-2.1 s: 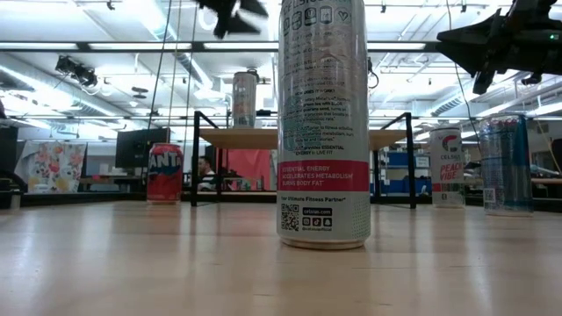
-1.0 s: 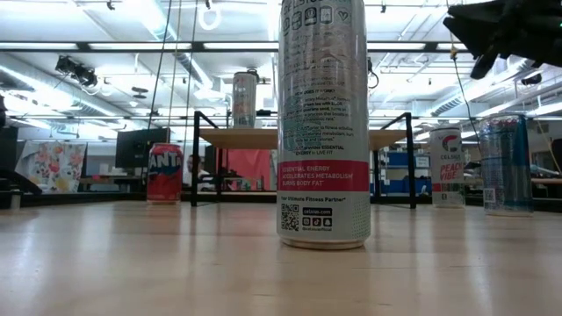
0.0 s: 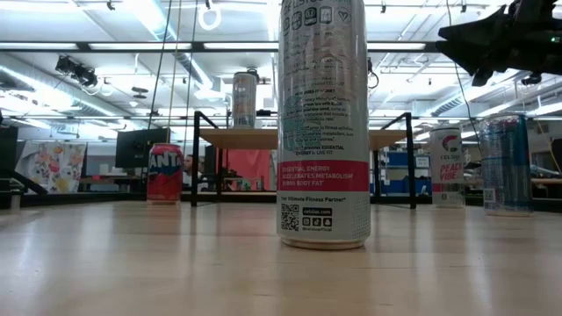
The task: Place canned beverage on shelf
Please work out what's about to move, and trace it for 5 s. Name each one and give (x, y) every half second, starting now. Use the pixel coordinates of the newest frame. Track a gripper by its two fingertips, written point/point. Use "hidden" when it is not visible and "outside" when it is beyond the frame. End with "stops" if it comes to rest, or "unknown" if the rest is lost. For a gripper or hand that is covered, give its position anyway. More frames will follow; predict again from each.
robot's right gripper: (437, 35)/(434, 47) (438, 34)/(434, 46) (437, 36)/(435, 47) (443, 19)/(439, 33) (444, 19)/(435, 41) (446, 12)/(433, 46) (443, 17)/(433, 49) (448, 6)/(436, 45) (446, 5)/(438, 43) (455, 1)/(450, 35) (470, 24)/(463, 56)

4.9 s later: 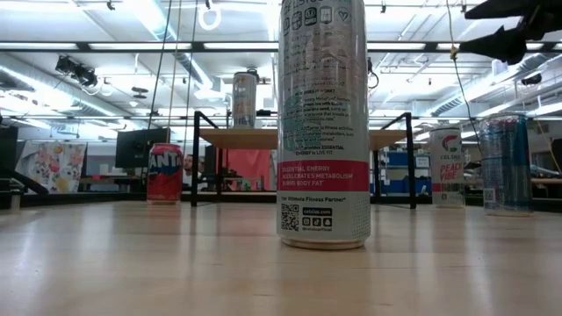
robot's right gripper: (464, 19)/(459, 50) (482, 35)/(475, 74) (470, 58)/(466, 92) (471, 80)/(471, 110) (484, 100)/(487, 126) (486, 116)/(490, 137) (490, 127)/(498, 148) (486, 129)/(497, 148) (488, 139)/(500, 154) (490, 148)/(500, 157) (492, 148)/(501, 156)

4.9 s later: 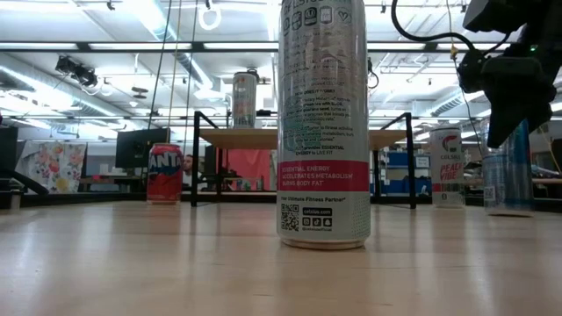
blue and silver can: (507, 165) (508, 165) (509, 164) (507, 165) (496, 152) (458, 108) (417, 88) (384, 78) (364, 73) hidden hidden
robot's right gripper: (492, 148)/(501, 156) (492, 149)/(498, 156) (490, 146)/(496, 155) (491, 150)/(498, 156) (479, 133)/(485, 141) (442, 90)/(449, 99) (402, 71)/(411, 79) (371, 59)/(382, 67) (349, 67)/(362, 74) (342, 74)/(357, 81) (344, 89)/(359, 94)

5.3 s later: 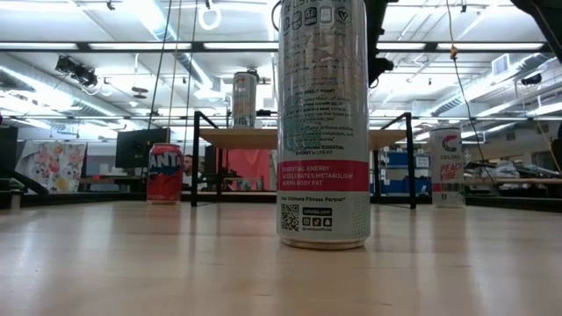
robot's right gripper: (342, 92)/(358, 97) (333, 91)/(349, 97) (331, 89)/(346, 96) (333, 89)/(349, 97) (331, 88)/(347, 96) (332, 88)/(347, 96) (331, 88)/(347, 96) (328, 87)/(343, 96) (331, 78)/(346, 87) (330, 79)/(345, 89) (332, 66)/(346, 76)

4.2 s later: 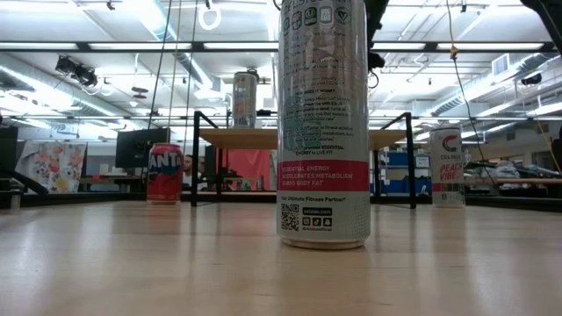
robot's right gripper: (330, 78)/(345, 88) (330, 79)/(345, 88) (344, 60)/(358, 69) (366, 64)/(374, 68) (365, 90)/(366, 91) (356, 90)/(356, 90) (350, 89)/(350, 89) (341, 99)/(342, 99) (327, 93)/(327, 93) (334, 97)/(334, 97) (328, 109)/(328, 109)

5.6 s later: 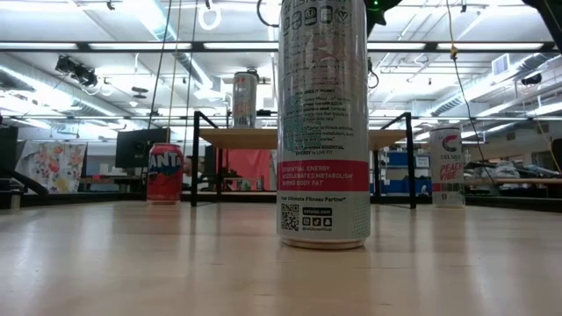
robot's right gripper: (317, 105)/(317, 105) (318, 106)/(318, 106) (311, 102)/(311, 102) (308, 99)/(308, 100) (304, 96)/(304, 97) (307, 98)/(307, 98) (323, 89)/(323, 89) (350, 26)/(350, 26) outside/(371, 3) (370, 4)/(369, 19) (364, 8)/(365, 24)

